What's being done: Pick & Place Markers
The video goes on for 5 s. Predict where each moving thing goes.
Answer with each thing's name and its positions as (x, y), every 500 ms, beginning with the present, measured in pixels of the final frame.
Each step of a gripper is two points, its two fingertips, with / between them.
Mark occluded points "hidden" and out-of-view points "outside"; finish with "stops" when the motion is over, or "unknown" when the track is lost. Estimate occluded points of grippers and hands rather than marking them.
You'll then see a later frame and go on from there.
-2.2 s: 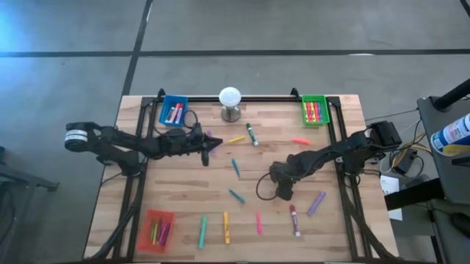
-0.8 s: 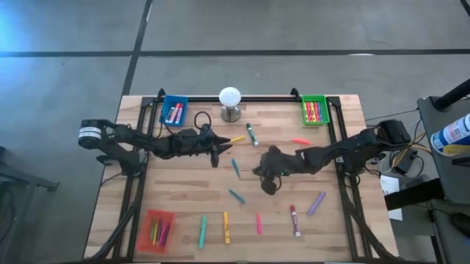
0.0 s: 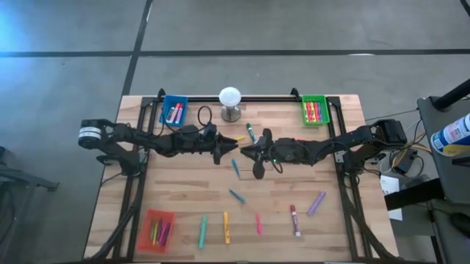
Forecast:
dark green pen: hidden (244, 149) (243, 149) (242, 150) (240, 145) (240, 143) (239, 143) (239, 143) (237, 145) (220, 160) hidden
robot's left gripper: (237, 142)/(238, 145) (237, 141)/(238, 144) (237, 141)/(238, 144) (238, 144)/(238, 148) (239, 146)/(239, 150) (240, 145)/(240, 149) (241, 146)/(241, 149) (241, 147)/(241, 149) (241, 148)/(240, 149) (219, 164)/(220, 165) (181, 197)/(183, 198)
robot's right gripper: (241, 151)/(241, 149) (241, 145)/(241, 144) (239, 144)/(239, 143) (239, 147)/(240, 146) (240, 143)/(240, 141) (238, 143)/(239, 141) (238, 143)/(239, 142) (238, 144)/(239, 140) (242, 145)/(243, 138) (267, 143)/(268, 138) (278, 146)/(279, 140)

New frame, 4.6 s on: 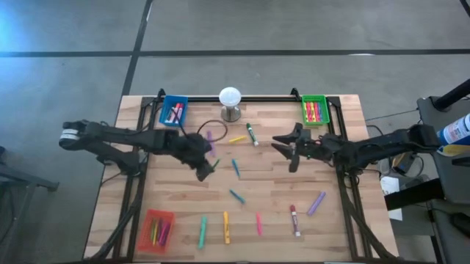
dark green pen: (214, 166) hidden hidden hidden hidden hidden (156, 232) stops
robot's left gripper: (213, 169)/(213, 170) (175, 204)/(177, 205) (158, 222)/(159, 223) (152, 228)/(155, 230) (151, 234)/(155, 236) (152, 234)/(156, 236) (193, 207)/(194, 210) (231, 165)/(231, 166) (224, 144)/(224, 144) stops
robot's right gripper: (271, 144)/(272, 138) (279, 146)/(280, 141) (279, 148)/(280, 143) (279, 148)/(280, 143) (279, 148)/(280, 143) (279, 149)/(280, 144) (279, 150)/(279, 145) (276, 151)/(277, 146) (273, 148)/(274, 147) (259, 153)/(263, 149) (239, 166)/(244, 160)

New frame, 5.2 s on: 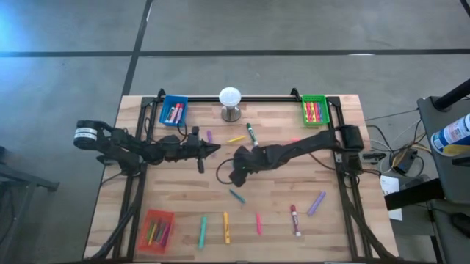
blue pen: hidden hidden hidden (233, 153) (228, 152) (223, 158) (218, 164) (213, 170) hidden hidden (159, 235)
robot's left gripper: (221, 147)/(221, 147) (218, 140)/(218, 140) (219, 140)/(219, 140) (220, 144)/(220, 148) (225, 149)/(224, 153) (228, 147)/(227, 152) (227, 148)/(227, 150) (217, 164)/(217, 165) (190, 201)/(191, 202) (172, 220)/(174, 221) (164, 222)/(169, 226)
robot's right gripper: (235, 170)/(240, 165) (238, 171)/(240, 169) (242, 167)/(243, 166) (234, 156)/(235, 155) (231, 155)/(231, 154) (230, 157)/(231, 156) (231, 160)/(232, 156) (246, 163)/(247, 159) (255, 164)/(255, 164) stops

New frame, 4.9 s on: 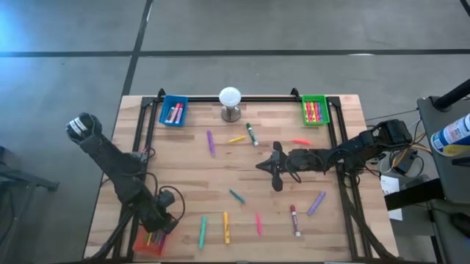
mint green highlighter: (202, 232) (202, 232) (202, 232) hidden hidden hidden (223, 193) (228, 172) (233, 151) stops
robot's left gripper: (165, 222)/(169, 226) (171, 218)/(176, 222) (197, 227)/(204, 230) (203, 236)/(210, 238) (200, 237)/(207, 238) (200, 240)/(204, 241) (215, 209)/(217, 210) (239, 178)/(239, 181) (235, 154)/(235, 156) stops
robot's right gripper: (256, 167)/(256, 167) (256, 167)/(256, 167) (258, 167)/(258, 167) (259, 167)/(259, 167) (259, 167)/(259, 167) (260, 167)/(260, 167) (262, 167)/(262, 167) (260, 167)/(260, 167) (253, 156)/(253, 154) (232, 156)/(233, 146) (228, 149)/(228, 148)

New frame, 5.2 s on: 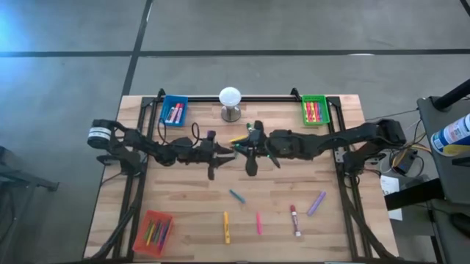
mint green highlighter: (236, 148) hidden hidden hidden (311, 111) stops
robot's right gripper: (232, 146)/(232, 144) (288, 101)/(289, 100) (311, 94)/(313, 94) (307, 102)/(311, 101) (301, 109)/(304, 107) (283, 148)/(283, 148) (292, 144)/(294, 142) (292, 143)/(295, 139) (292, 144)/(293, 143) (258, 144)/(259, 143) (236, 148)/(236, 147)

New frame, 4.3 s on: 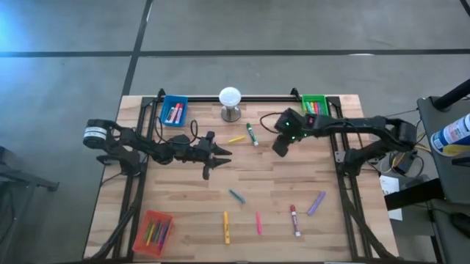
coral orange pen: hidden hidden (228, 154) (227, 151) (221, 156) (203, 187) (172, 216) (158, 224) (155, 230) (153, 235) (153, 238)
robot's left gripper: (232, 154)/(231, 160) (233, 153)/(233, 159) (235, 154)/(234, 160) (234, 153)/(234, 154) (226, 157)/(226, 158) (205, 188)/(205, 190) (174, 223)/(175, 224) (154, 232)/(156, 233) (149, 232)/(152, 235) (181, 213)/(181, 213) (219, 173)/(219, 173)
robot's right gripper: (275, 142)/(275, 142) (244, 146)/(244, 145) (229, 148)/(229, 147) (228, 151)/(229, 146) (247, 148)/(247, 143) (257, 152)/(257, 150) stops

